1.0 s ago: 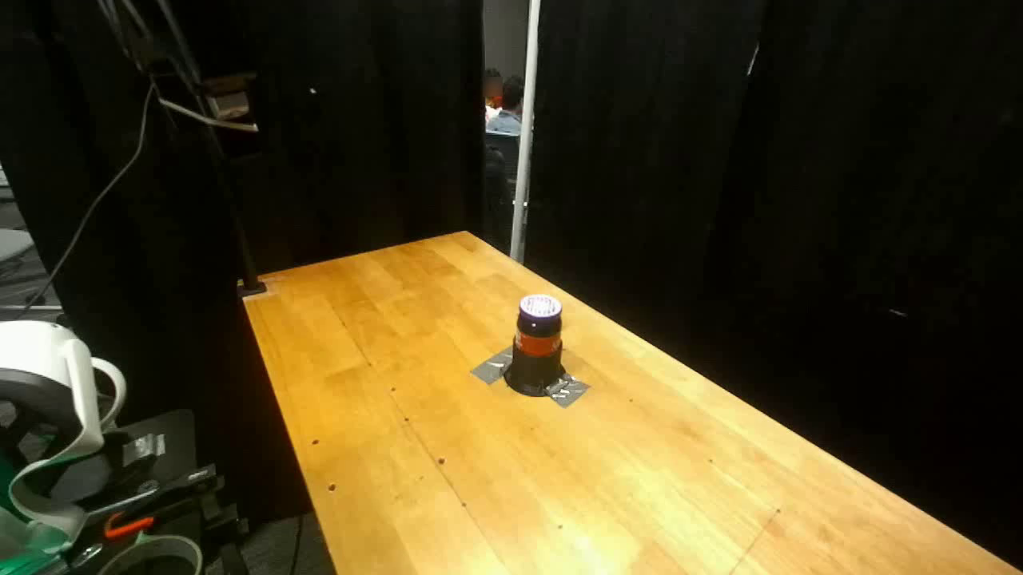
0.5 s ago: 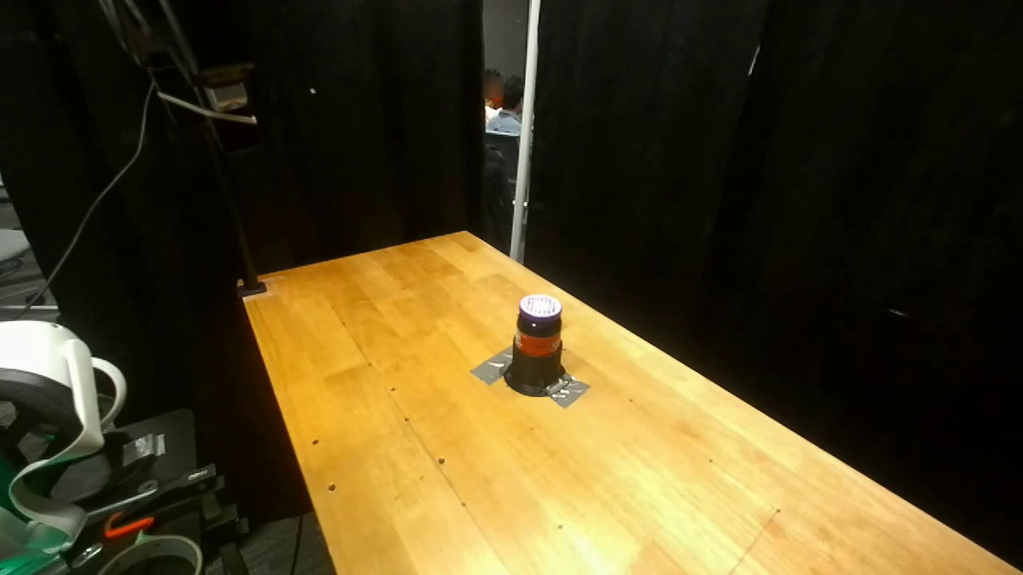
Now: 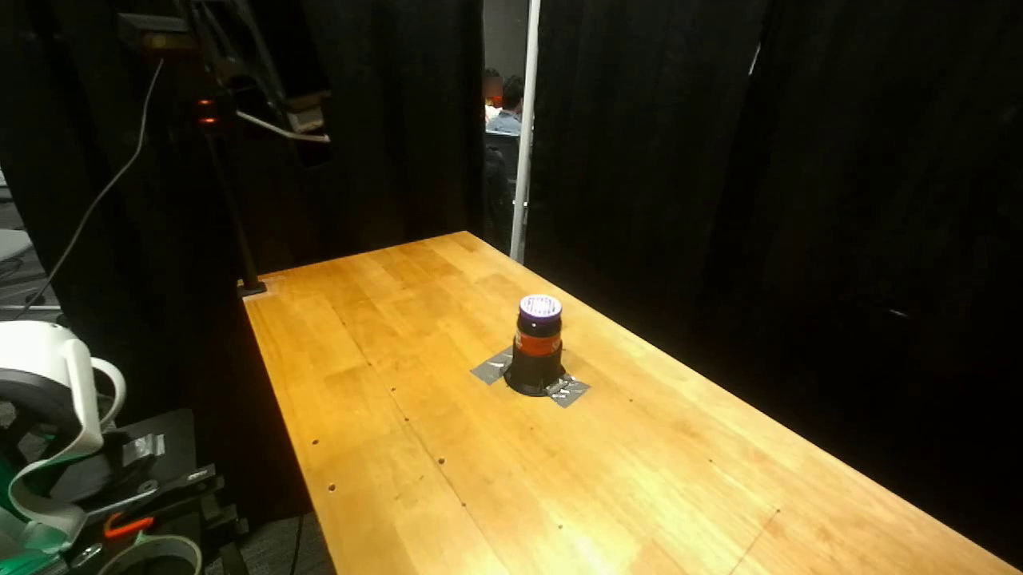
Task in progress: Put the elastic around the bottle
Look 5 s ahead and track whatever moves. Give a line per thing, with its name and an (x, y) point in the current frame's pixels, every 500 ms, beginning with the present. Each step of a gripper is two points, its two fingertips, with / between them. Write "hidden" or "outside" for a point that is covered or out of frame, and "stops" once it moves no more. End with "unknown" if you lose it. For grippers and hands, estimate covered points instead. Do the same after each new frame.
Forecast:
beige rubber band: (281, 129) (413, 191) (494, 214) (539, 250) (544, 285) (547, 303) (541, 310) (535, 314) (534, 320) (523, 323) (518, 326)
gripper: (324, 166)/(276, 142) (448, 225)/(395, 198) (522, 241)/(472, 219) (562, 271)/(516, 248) (567, 308)/(524, 282) (572, 327)/(531, 301) (562, 333)/(521, 305) (551, 337)/(510, 309) (555, 342)/(511, 317) (548, 342)/(504, 317) (531, 348)/(497, 327)

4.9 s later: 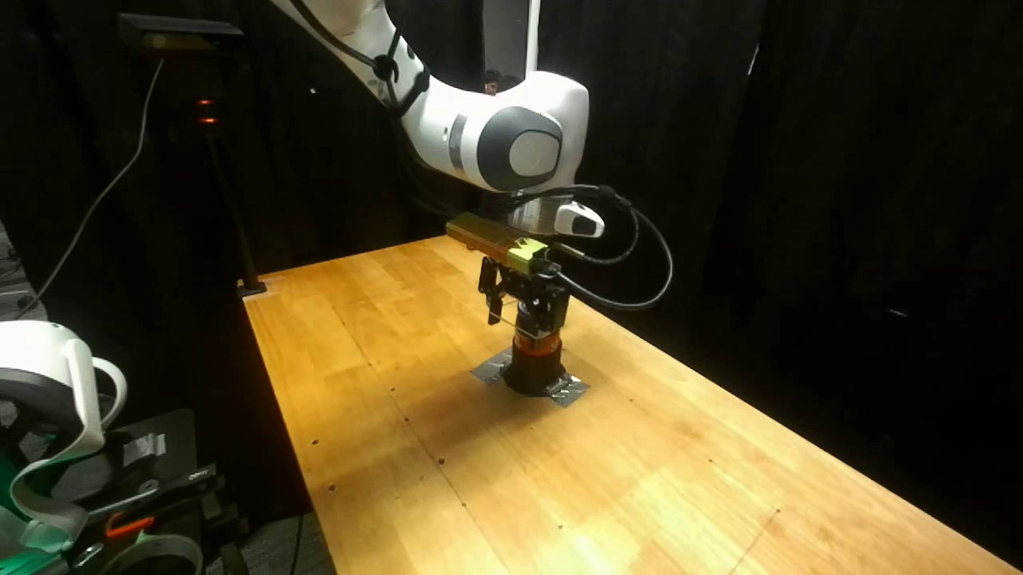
beige rubber band: (515, 326) (527, 327) (531, 325) (535, 322) (535, 320) (533, 318) (530, 318) (529, 318) (529, 318) (538, 319) (539, 319)
gripper: (535, 347)/(494, 323) (522, 344)/(507, 334) (512, 342)/(503, 335) (514, 336)/(506, 329) (522, 324)/(515, 318) (518, 317)/(512, 310) (510, 312)/(504, 305) (506, 310)/(500, 304) stops

